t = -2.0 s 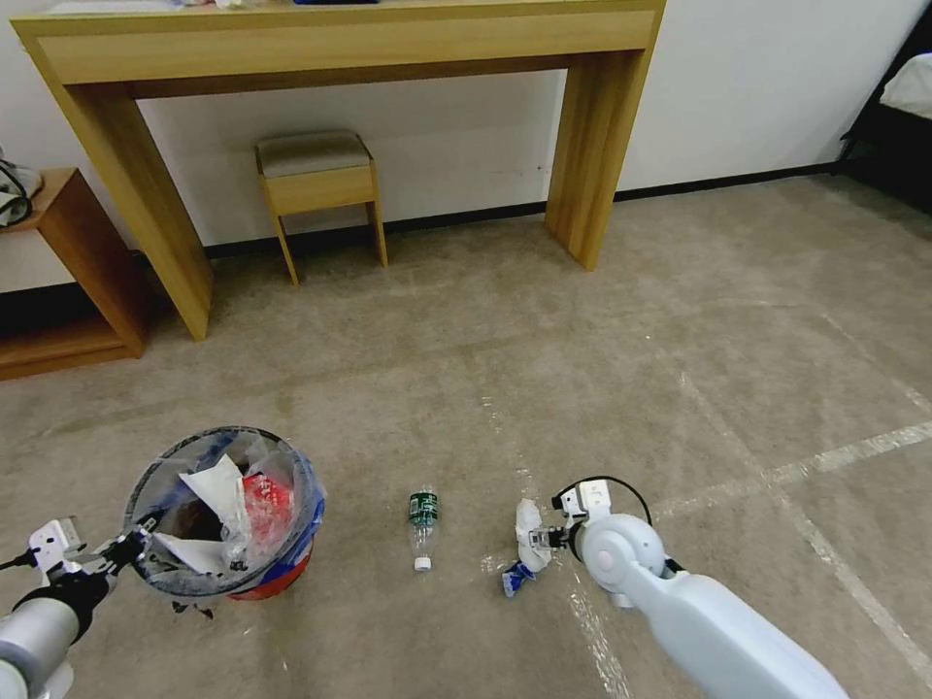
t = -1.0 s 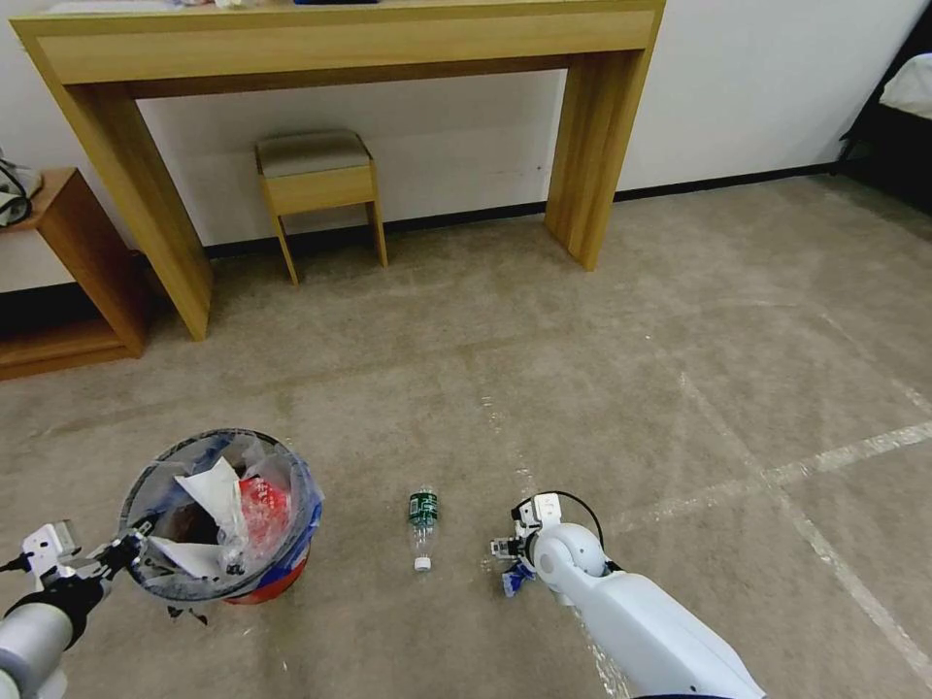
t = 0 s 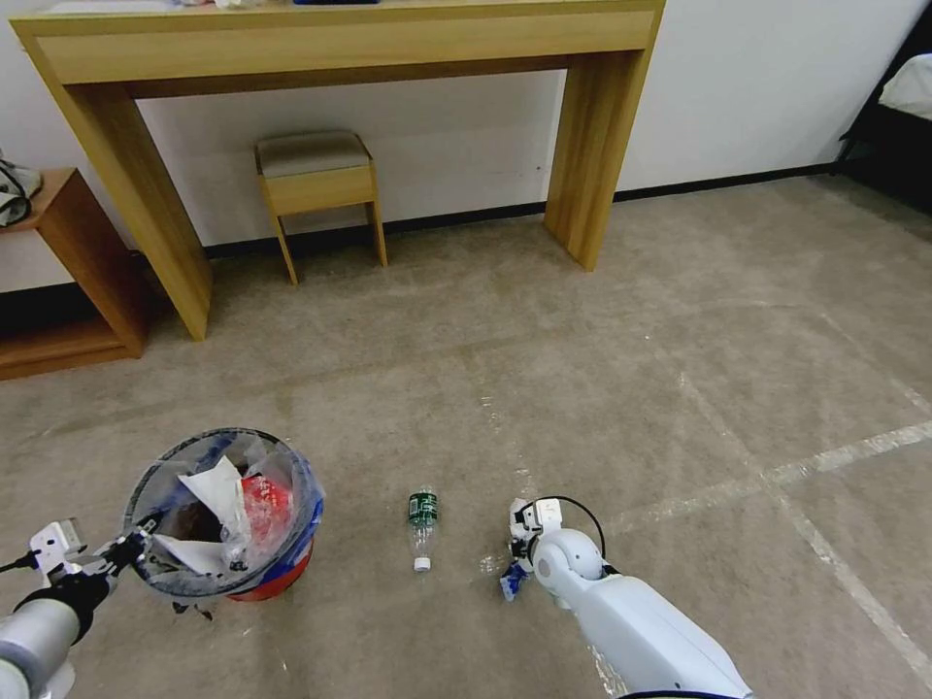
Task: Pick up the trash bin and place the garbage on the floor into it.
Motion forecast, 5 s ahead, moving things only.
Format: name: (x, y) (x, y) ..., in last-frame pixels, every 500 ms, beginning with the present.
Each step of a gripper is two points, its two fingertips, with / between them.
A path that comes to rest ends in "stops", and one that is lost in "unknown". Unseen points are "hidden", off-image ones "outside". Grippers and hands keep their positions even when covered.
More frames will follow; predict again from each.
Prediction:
red trash bin with liner: (224, 514) (227, 512) (236, 508) (249, 502) (261, 496) stops
white and blue plastic bag: (521, 550) (534, 509) (481, 470) (386, 434) (290, 398) (276, 419) (282, 454) (288, 489) stops
robot's left gripper: (158, 515)/(159, 514) (159, 514)/(160, 513) (170, 503)/(171, 502) (193, 493)/(194, 492) (199, 484)/(200, 484) (196, 481)/(197, 480) (198, 481)/(199, 481) stops
robot's right gripper: (534, 539)/(513, 540) (530, 535)/(529, 535) (518, 378)/(518, 378) (365, 269)/(365, 269) (265, 369)/(265, 369) (260, 457)/(259, 457) (255, 472)/(254, 473) (289, 477)/(289, 477) (299, 478)/(298, 478) (299, 468)/(287, 484) (314, 450)/(274, 501)

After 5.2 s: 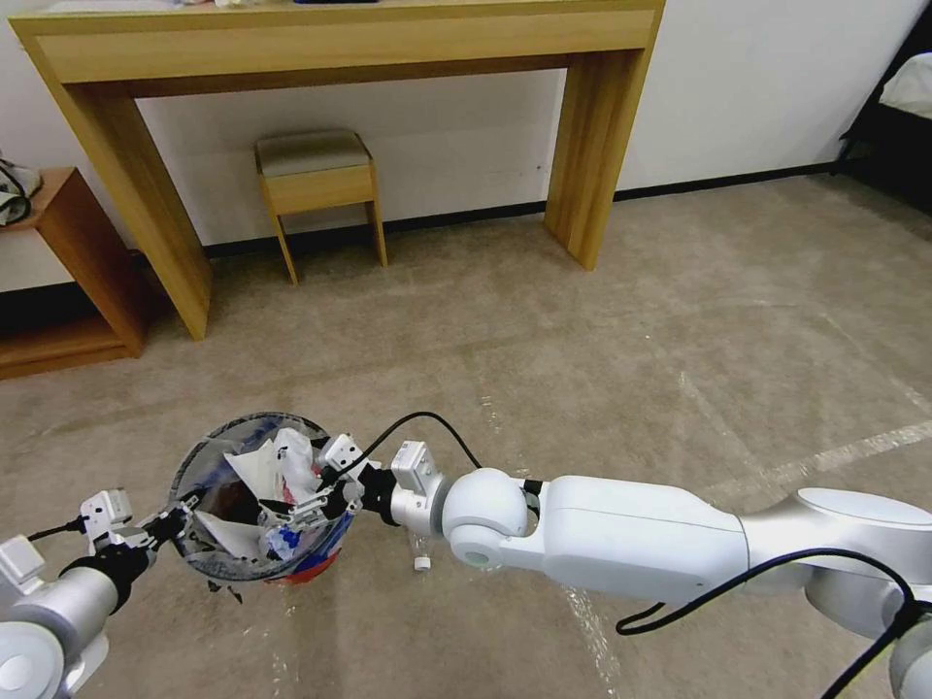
red trash bin with liner: (264, 498) (261, 501) (253, 503) (245, 506) (238, 506) (236, 503) (236, 504) (235, 506) (234, 508) (233, 510) (240, 505)
white and blue plastic bag: (293, 494) (292, 495) (288, 497) (280, 499) (274, 499) (273, 496) (273, 496) (272, 499) (270, 501) (269, 502) (278, 498)
plastic bottle with green label: (422, 527) (422, 527) (422, 527) (422, 527) (422, 527) (423, 527) (430, 525) (438, 524) stops
robot's left gripper: (201, 491)/(202, 490) (197, 493)/(198, 492) (191, 496)/(192, 495) (178, 499)/(179, 498) (168, 500)/(169, 499) (167, 499)/(168, 499) (168, 499)/(168, 498) (167, 502)/(168, 502) (164, 504)/(164, 503) (164, 507)/(165, 506) (169, 500)/(170, 500)
robot's right gripper: (312, 442)/(266, 500) (302, 415)/(250, 474) (341, 373)/(288, 425) (459, 259)/(401, 283) (652, 231)/(584, 242) (734, 277)/(659, 284) (729, 286)/(655, 293) (721, 290)/(648, 297) (717, 293)/(645, 300) (711, 297)/(639, 306) (628, 336)/(565, 344)

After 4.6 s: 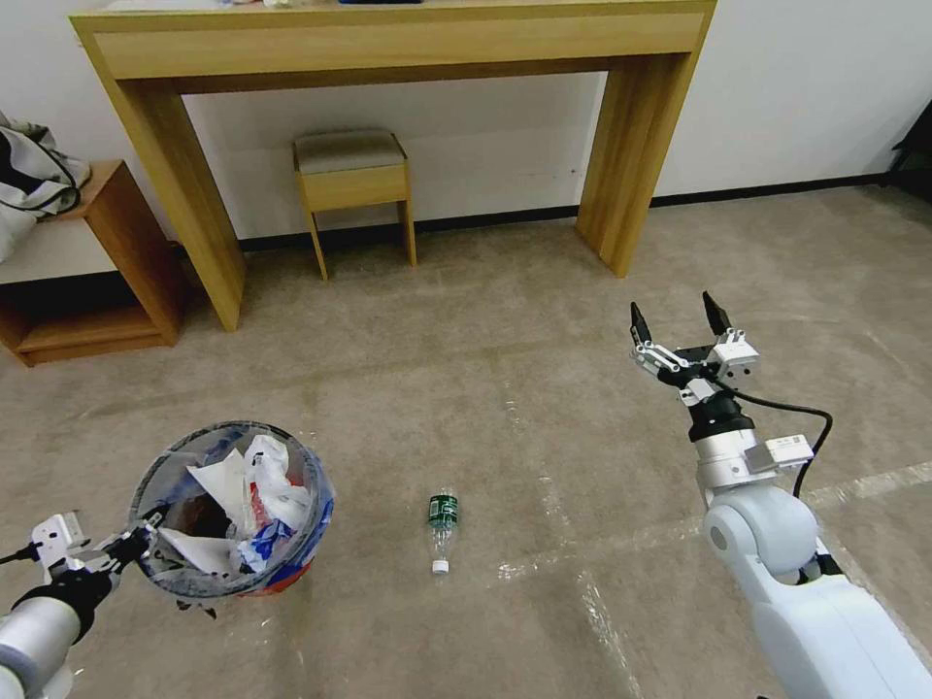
robot's right gripper: (708, 296)/(636, 306) (599, 358)/(539, 364) (523, 443)/(467, 450) (462, 504)/(408, 509) (453, 513)/(400, 516) (468, 486)/(420, 484) (468, 498)/(421, 496) (464, 504)/(421, 501) (452, 506)/(413, 504) (456, 503)/(421, 502) (458, 517)/(441, 517)

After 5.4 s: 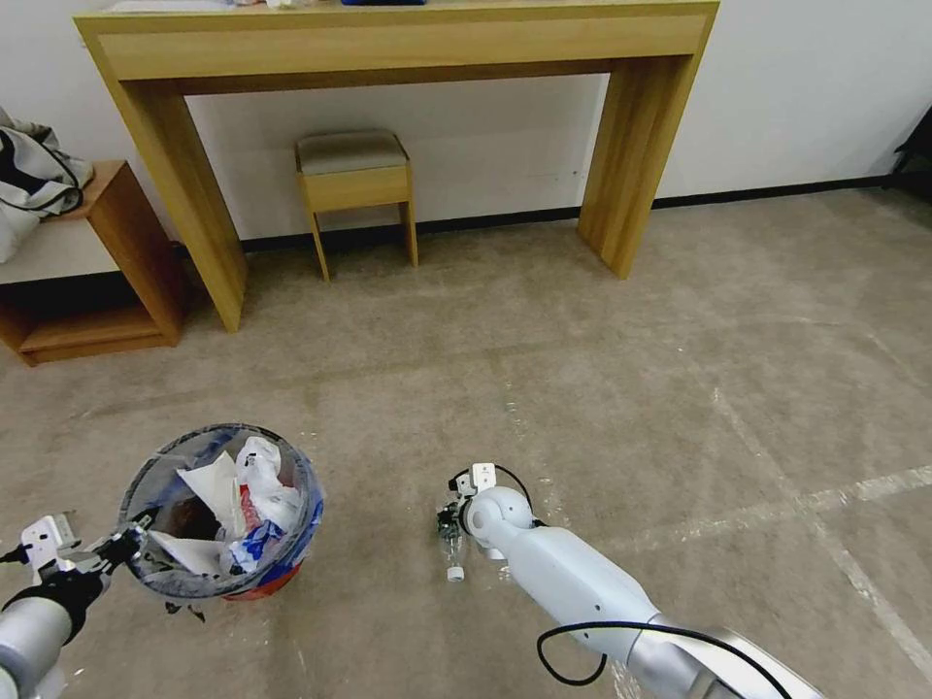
red trash bin with liner: (221, 513) (230, 508) (238, 504) (247, 500) (252, 498) stops
white and blue plastic bag: (262, 504) (270, 500) (278, 495) (285, 492) (290, 491) (292, 491) (293, 491) (293, 489) (296, 490) (296, 495) (296, 499)
plastic bottle with green label: (451, 537) (401, 454) (351, 370) (248, 316) (174, 343) (167, 386) (176, 411) (184, 435) (202, 470) (215, 484) (220, 489)
robot's left gripper: (153, 510)/(154, 509) (155, 507)/(156, 507) (169, 500)/(170, 499) (181, 493)/(181, 493) (184, 492)/(185, 491) stops
robot's right gripper: (457, 517)/(450, 517) (459, 474)/(453, 474) (395, 348)/(388, 349) (258, 269)/(249, 273) (172, 329)/(164, 336) (171, 366)/(163, 374) (180, 393)/(173, 401) (187, 416)/(180, 425) (203, 458)/(198, 467) (219, 478)/(214, 487) (229, 481)/(224, 489)

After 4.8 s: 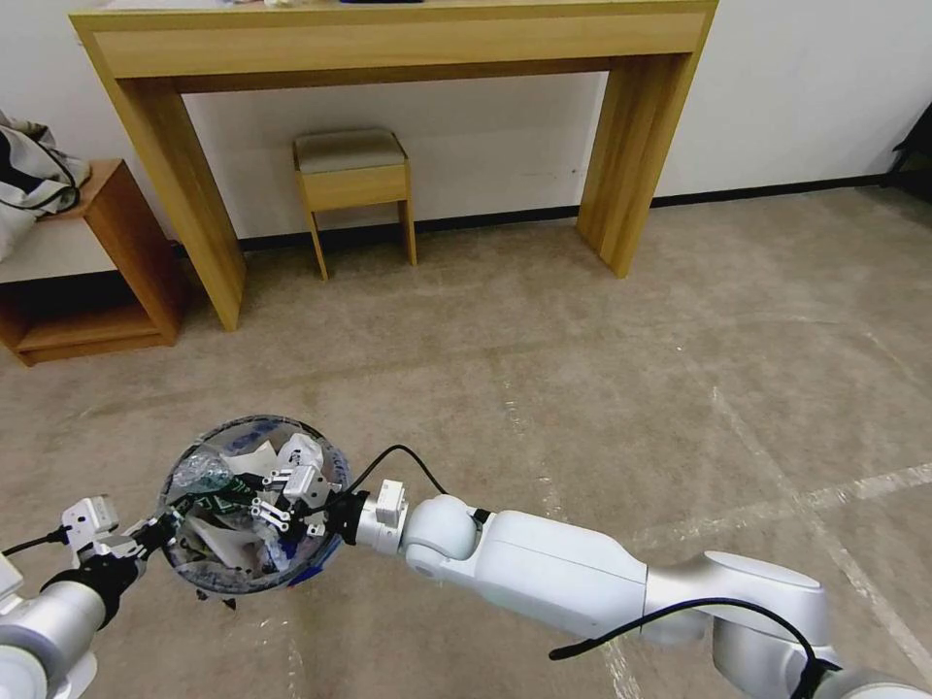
red trash bin with liner: (256, 502) (256, 501) (255, 498) (252, 500) (251, 502) (250, 503) (248, 503) (246, 504) (247, 510) (245, 524) (245, 532)
white and blue plastic bag: (296, 500) (296, 498) (294, 495) (293, 497) (292, 500) (290, 502) (289, 501) (286, 503) (288, 508) (285, 523) (284, 527)
plastic bottle with green label: (220, 489) (221, 488) (218, 482) (217, 513) (219, 516) (219, 517) (216, 517) (213, 519) (215, 524) (213, 537) (213, 542)
robot's left gripper: (192, 493)/(192, 492) (191, 493)/(191, 492) (190, 493)/(191, 492) (188, 495)/(188, 495) (185, 497)/(186, 497) (183, 499)/(184, 498) (179, 498)/(180, 497) (177, 499)/(177, 498) (182, 504)/(183, 503) (179, 520)/(180, 519) (180, 525)/(180, 525)
robot's right gripper: (226, 481)/(221, 489) (233, 474)/(223, 491) (247, 447)/(215, 501) (253, 434)/(211, 505) (240, 384)/(191, 456) (232, 350)/(177, 421) (272, 249)/(208, 310) (454, 149)/(394, 186) (616, 118)/(552, 145) (715, 126)/(646, 147) (704, 140)/(636, 161)

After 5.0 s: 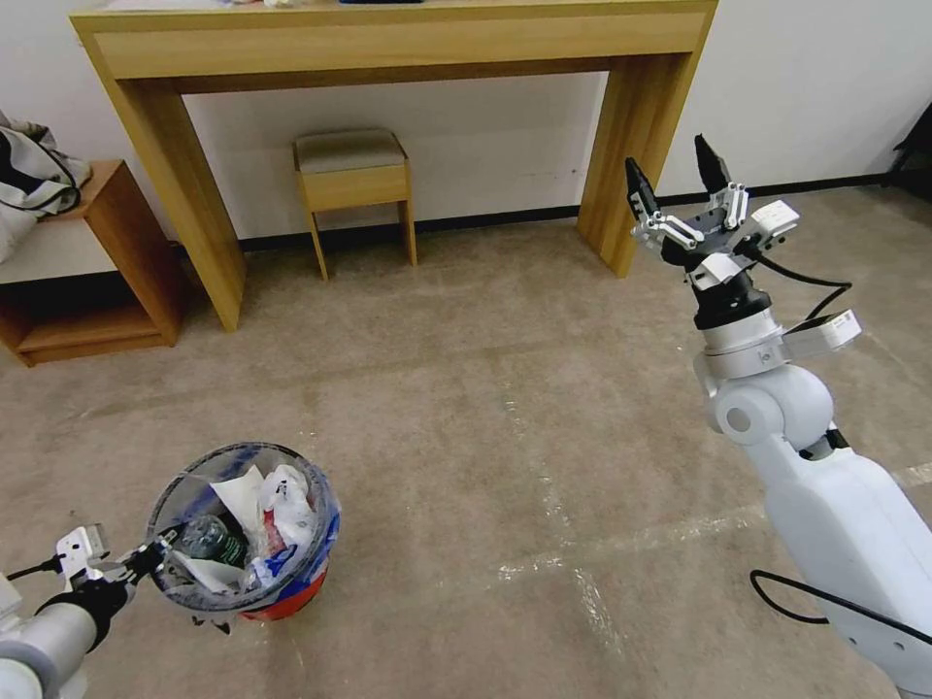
red trash bin with liner: (245, 532) (240, 543) (239, 558) stops
white and blue plastic bag: (284, 527) (278, 537) (275, 546) (273, 545) (271, 545) stops
plastic bottle with green label: (213, 542) (208, 552) (208, 565) stops
robot's left gripper: (180, 525)/(180, 525) (177, 535)/(178, 534) (176, 549)/(176, 549) (178, 554)/(178, 553) (178, 557)/(178, 557) (177, 559)/(178, 559) (174, 562)/(182, 555) (156, 567)/(192, 539) (145, 566)/(193, 531) (138, 547)/(189, 512) (134, 476)/(197, 451)
robot's right gripper: (704, 140)/(636, 161) (692, 148)/(625, 170) (682, 158)/(616, 179) (672, 168)/(607, 189) (667, 171)/(603, 193) (667, 173)/(602, 194) (666, 176)/(602, 198) (668, 179)/(604, 201) (667, 184)/(602, 206) (668, 190)/(604, 212) (729, 199)/(661, 205)

